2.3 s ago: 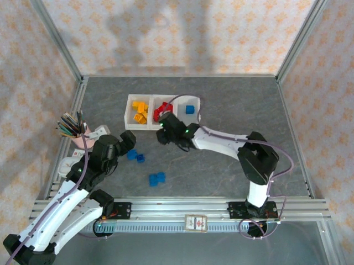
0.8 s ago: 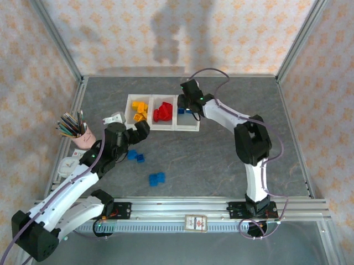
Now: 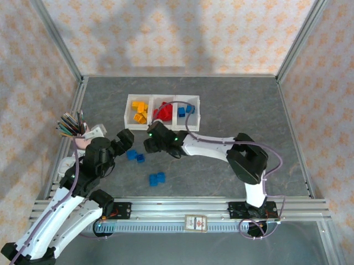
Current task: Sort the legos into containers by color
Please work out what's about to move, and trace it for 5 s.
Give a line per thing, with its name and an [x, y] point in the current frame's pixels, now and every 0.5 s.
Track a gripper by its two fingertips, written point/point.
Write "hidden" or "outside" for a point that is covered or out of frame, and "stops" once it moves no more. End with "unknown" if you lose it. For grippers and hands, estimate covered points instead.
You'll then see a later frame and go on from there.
small blue lego brick: [141, 158] hidden hidden hidden hidden hidden [187, 123] stops
left gripper: [127, 129]/[134, 137] [122, 132]/[129, 140] [120, 132]/[127, 140] [126, 129]/[133, 138] [133, 126]/[139, 135] [140, 122]/[146, 131] [140, 120]/[146, 129] [133, 123]/[139, 132] [122, 129]/[129, 137] [116, 131]/[124, 139] [115, 131]/[123, 139]
right gripper: [145, 145]/[150, 153] [134, 158]/[138, 166] [135, 157]/[139, 163] [151, 142]/[155, 147] [168, 126]/[172, 131] [179, 114]/[184, 118] [178, 111]/[184, 115] [158, 123]/[163, 130] [132, 145]/[137, 153] [123, 153]/[129, 162] [124, 153]/[129, 161]

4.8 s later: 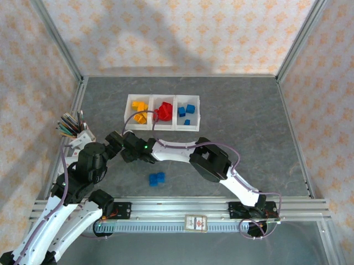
left gripper: [115, 131]/[123, 139] [115, 131]/[123, 139] [121, 128]/[128, 136] [135, 122]/[141, 130] [143, 119]/[149, 127] [142, 120]/[147, 128] [133, 127]/[139, 135] [131, 130]/[137, 138] [130, 132]/[136, 140] [132, 132]/[138, 140] [137, 128]/[143, 136]
right gripper: [123, 153]/[128, 162] [126, 153]/[132, 161] [147, 135]/[152, 141] [171, 120]/[177, 125] [184, 111]/[191, 115] [177, 113]/[184, 118] [160, 145]/[165, 153] [156, 160]/[161, 168] [156, 169]/[161, 177] [160, 165]/[165, 172] [171, 140]/[176, 146]

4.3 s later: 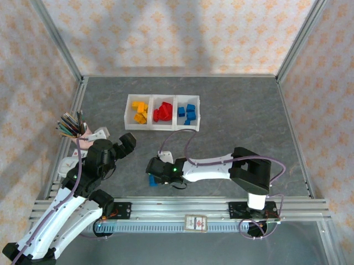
left gripper: [130, 133]/[136, 141] [135, 129]/[141, 138] [141, 125]/[146, 134] [144, 123]/[150, 131] [143, 122]/[149, 131] [137, 124]/[143, 133] [128, 131]/[135, 139] [125, 133]/[131, 141] [128, 132]/[134, 140] [136, 128]/[141, 137] [137, 123]/[142, 132]
right gripper: [156, 175]/[160, 183] [167, 150]/[172, 156] [178, 124]/[183, 130] [182, 108]/[189, 112] [177, 109]/[184, 113] [164, 130]/[171, 136] [147, 164]/[151, 173] [145, 179]/[149, 188] [156, 163]/[161, 171] [177, 127]/[182, 132] [179, 115]/[186, 120]

